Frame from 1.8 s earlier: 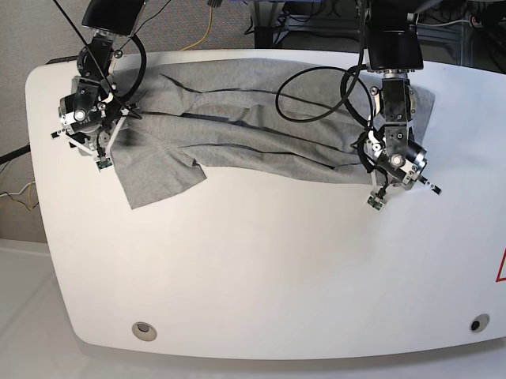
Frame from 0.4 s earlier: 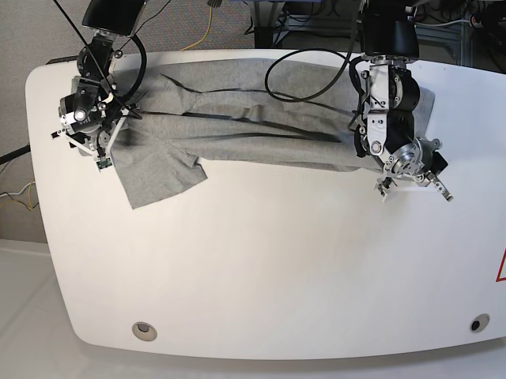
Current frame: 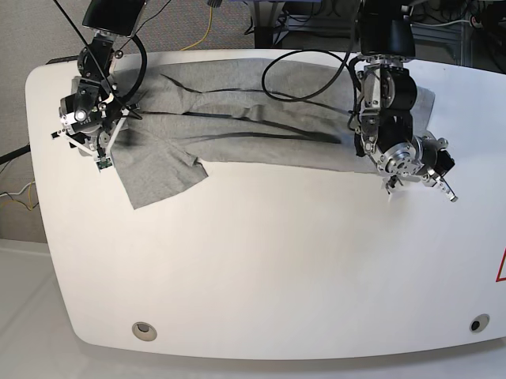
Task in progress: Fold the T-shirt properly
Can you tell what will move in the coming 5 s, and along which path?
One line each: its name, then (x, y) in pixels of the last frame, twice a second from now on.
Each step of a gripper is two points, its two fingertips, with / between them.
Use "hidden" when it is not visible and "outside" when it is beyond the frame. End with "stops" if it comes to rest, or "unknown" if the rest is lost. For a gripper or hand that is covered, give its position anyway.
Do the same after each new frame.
grey T-shirt: (247, 121) (247, 121) (247, 121) (248, 121) (250, 121) (251, 121) (251, 121) (254, 121) (254, 121) (257, 133) (261, 145)
robot's left gripper: (445, 172)/(443, 169) (432, 158)/(430, 155) (427, 166)/(425, 163) (432, 191)/(430, 188) (424, 181)/(422, 178) (414, 163)/(412, 160) (396, 148)/(394, 146) (368, 146)/(367, 144) (366, 144)/(365, 142) (368, 150)/(366, 149) (367, 160)/(366, 159)
robot's right gripper: (117, 122)/(95, 129) (117, 122)/(95, 129) (117, 122)/(95, 129) (119, 128)/(97, 136) (117, 130)/(94, 138) (118, 127)/(95, 134) (136, 121)/(114, 130) (138, 122)/(116, 131) (139, 123)/(118, 132) (147, 133)/(126, 141) (151, 144)/(130, 152)

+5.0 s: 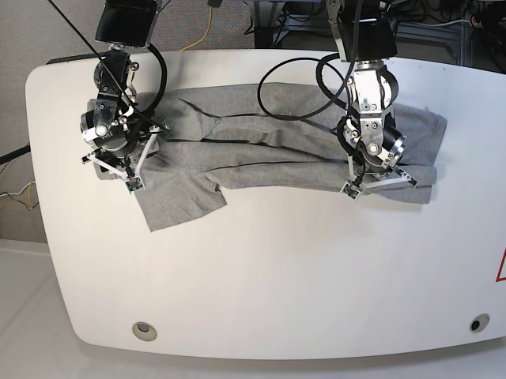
grey T-shirt: (261, 145) (260, 153) (255, 159) (246, 163) (239, 163) (238, 162) (238, 162) (237, 163) (236, 164) (237, 165) (240, 160)
robot's left gripper: (367, 160)/(366, 160) (363, 169)/(362, 168) (343, 186)/(342, 185) (334, 185)/(333, 184) (334, 181)/(333, 180) (339, 172)/(338, 171) (339, 172)/(338, 171) (343, 174)/(342, 173) (350, 174)/(349, 173) (357, 174)/(356, 173) (360, 173)/(359, 172)
robot's right gripper: (151, 145)/(130, 153) (153, 153)/(132, 161) (151, 160)/(130, 167) (139, 164)/(118, 172) (129, 167)/(108, 174) (129, 174)/(109, 181) (129, 181)/(109, 187) (127, 182)/(106, 188) (120, 180)/(99, 186) stops

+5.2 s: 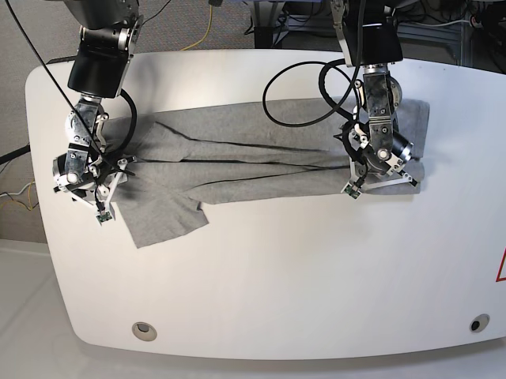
robot's left gripper: (370, 168)/(369, 167) (375, 190)/(374, 189) (392, 224)/(390, 223) (383, 256)/(381, 255) (392, 244)/(390, 244) (413, 246)/(411, 246) (411, 244)/(409, 243) (416, 240)/(415, 240) (415, 236)/(414, 235) (415, 232)/(413, 231) (415, 231)/(413, 231)
robot's right gripper: (116, 178)/(95, 184) (109, 189)/(88, 196) (104, 201)/(82, 208) (106, 205)/(83, 212) (106, 208)/(83, 213) (112, 215)/(89, 219) (125, 224)/(94, 229) (134, 236)/(101, 240) (146, 234)/(115, 237) (148, 231)/(118, 234) (156, 220)/(126, 223)

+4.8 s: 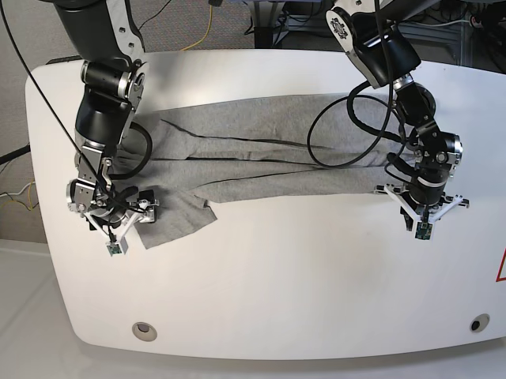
robot's right gripper: (152, 221)/(121, 225) (159, 221)/(128, 224) (164, 220)/(133, 223) (162, 220)/(142, 222) (163, 220)/(150, 222) (157, 219)/(155, 220) (140, 214)/(138, 214) (134, 209)/(132, 210) (141, 208)/(139, 209) (136, 211)/(134, 211) (147, 188)/(145, 188)

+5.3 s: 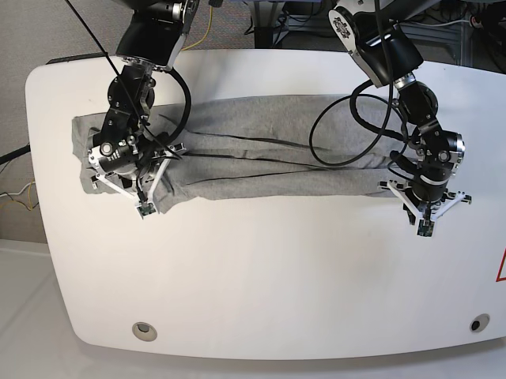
robot's left gripper: (418, 226)/(417, 225) (409, 220)/(407, 220) (408, 220)/(407, 220) (404, 220)/(403, 219) stops
robot's right gripper: (152, 176)/(150, 177) (154, 160)/(152, 161) (155, 143)/(153, 143) (156, 128)/(154, 129) (145, 118)/(143, 118) (144, 116)/(143, 117) (136, 116)/(135, 117) (132, 115)/(131, 116) (144, 111)/(122, 121) (147, 129)/(110, 146) (141, 151)/(103, 168)

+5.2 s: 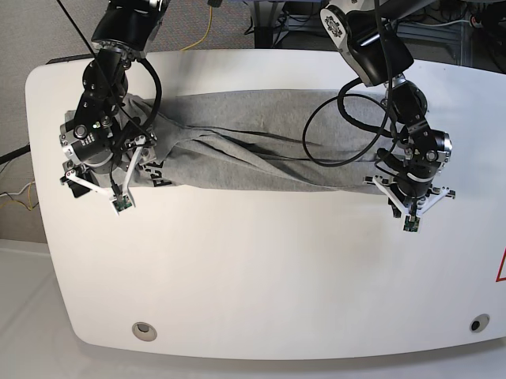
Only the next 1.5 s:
robot's left gripper: (401, 218)/(400, 218) (401, 219)/(400, 219) (400, 231)/(398, 231) (406, 231)/(404, 230)
robot's right gripper: (139, 167)/(100, 184) (144, 195)/(105, 208) (148, 205)/(110, 212) (150, 206)/(112, 213)

